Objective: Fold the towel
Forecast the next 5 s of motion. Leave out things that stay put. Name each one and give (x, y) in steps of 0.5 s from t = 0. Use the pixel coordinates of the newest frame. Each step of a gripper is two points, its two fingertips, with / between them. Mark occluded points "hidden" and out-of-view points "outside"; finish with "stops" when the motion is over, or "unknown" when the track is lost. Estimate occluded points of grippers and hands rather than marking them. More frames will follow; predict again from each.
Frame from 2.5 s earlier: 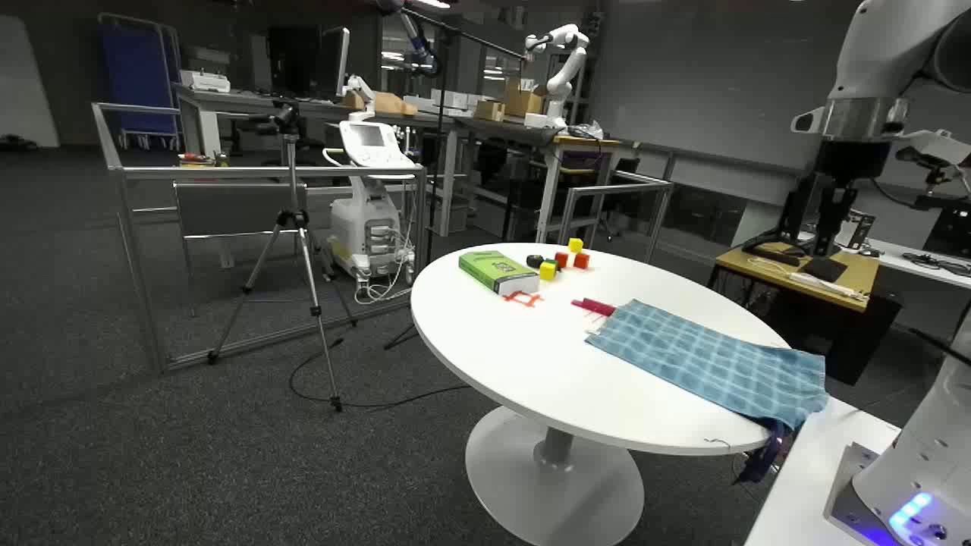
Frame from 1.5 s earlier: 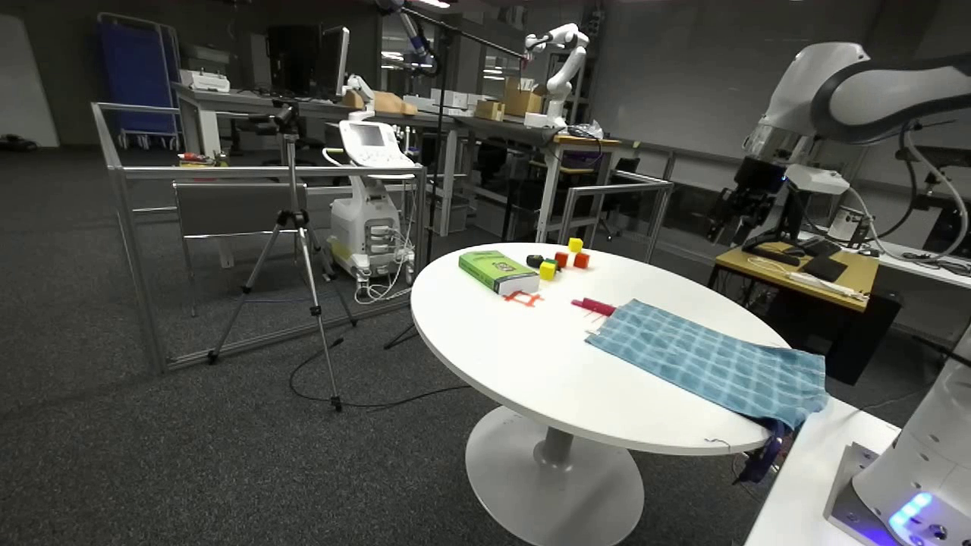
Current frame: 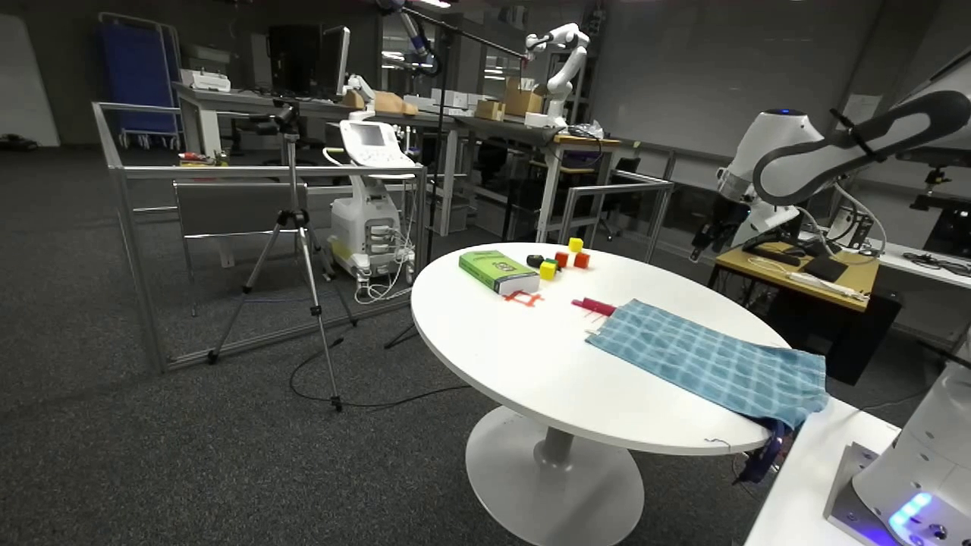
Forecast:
gripper: (713, 251)/(694, 260) (738, 281)/(716, 290) (748, 305)/(724, 312) (739, 309)/(714, 315) (725, 330)/(699, 334) (721, 341)/(694, 343) (720, 344)/(691, 346) (716, 356)/(689, 358) (706, 356)/(693, 357) (702, 355)/(699, 355) (721, 330)/(718, 330)

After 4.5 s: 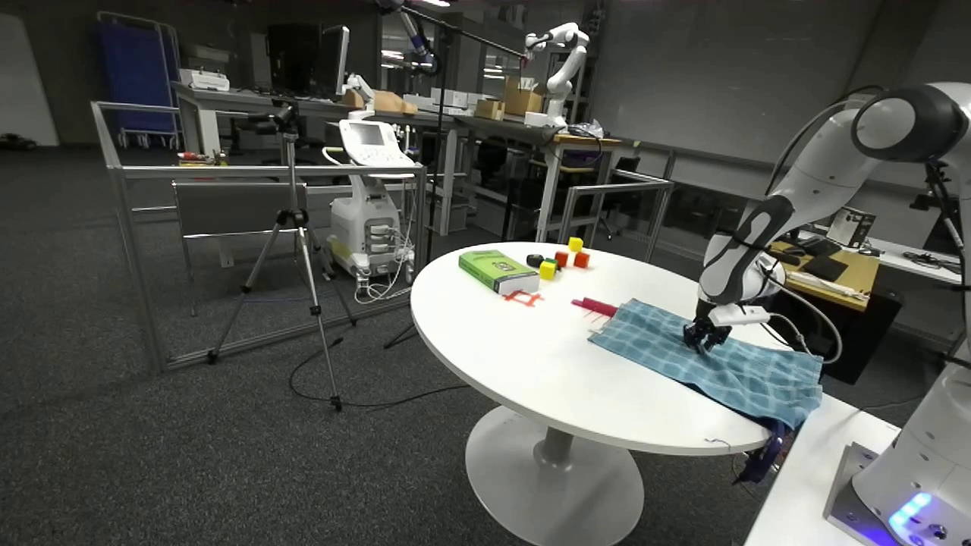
blue checked towel: (712, 361) (722, 356) (721, 338) (728, 306) (742, 290) (746, 297) (745, 315) (743, 332) (735, 323) (728, 325) (720, 330)
gripper: (703, 354)/(699, 354) (722, 328)/(719, 328) (726, 294)/(722, 294) (751, 244)/(747, 244) (765, 223)/(761, 224) (772, 239)/(768, 240) (767, 267)/(764, 268) (759, 272)/(755, 273) (751, 266)/(747, 267) (740, 266)/(736, 267) (733, 292)/(730, 293)

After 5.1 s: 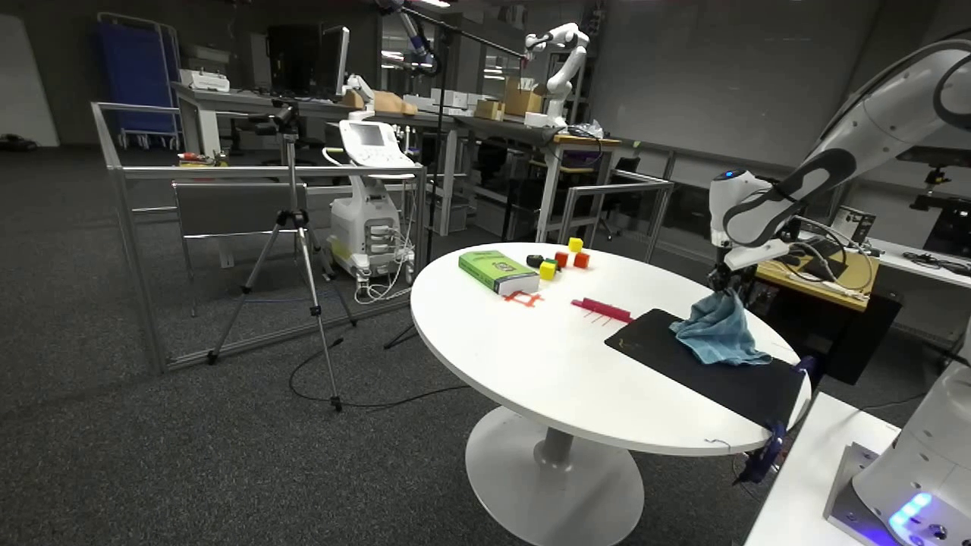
blue checked towel: (719, 331) (720, 339) (733, 352) stops
gripper: (734, 296)/(731, 297) (746, 328)/(742, 329) (764, 330)/(760, 331) (755, 324)/(751, 324) (729, 326)/(726, 327) (713, 323)/(709, 323) (720, 337)/(717, 337) (729, 343)/(719, 344) (740, 322)/(713, 324) (764, 293)/(732, 295) (796, 264)/(763, 267)

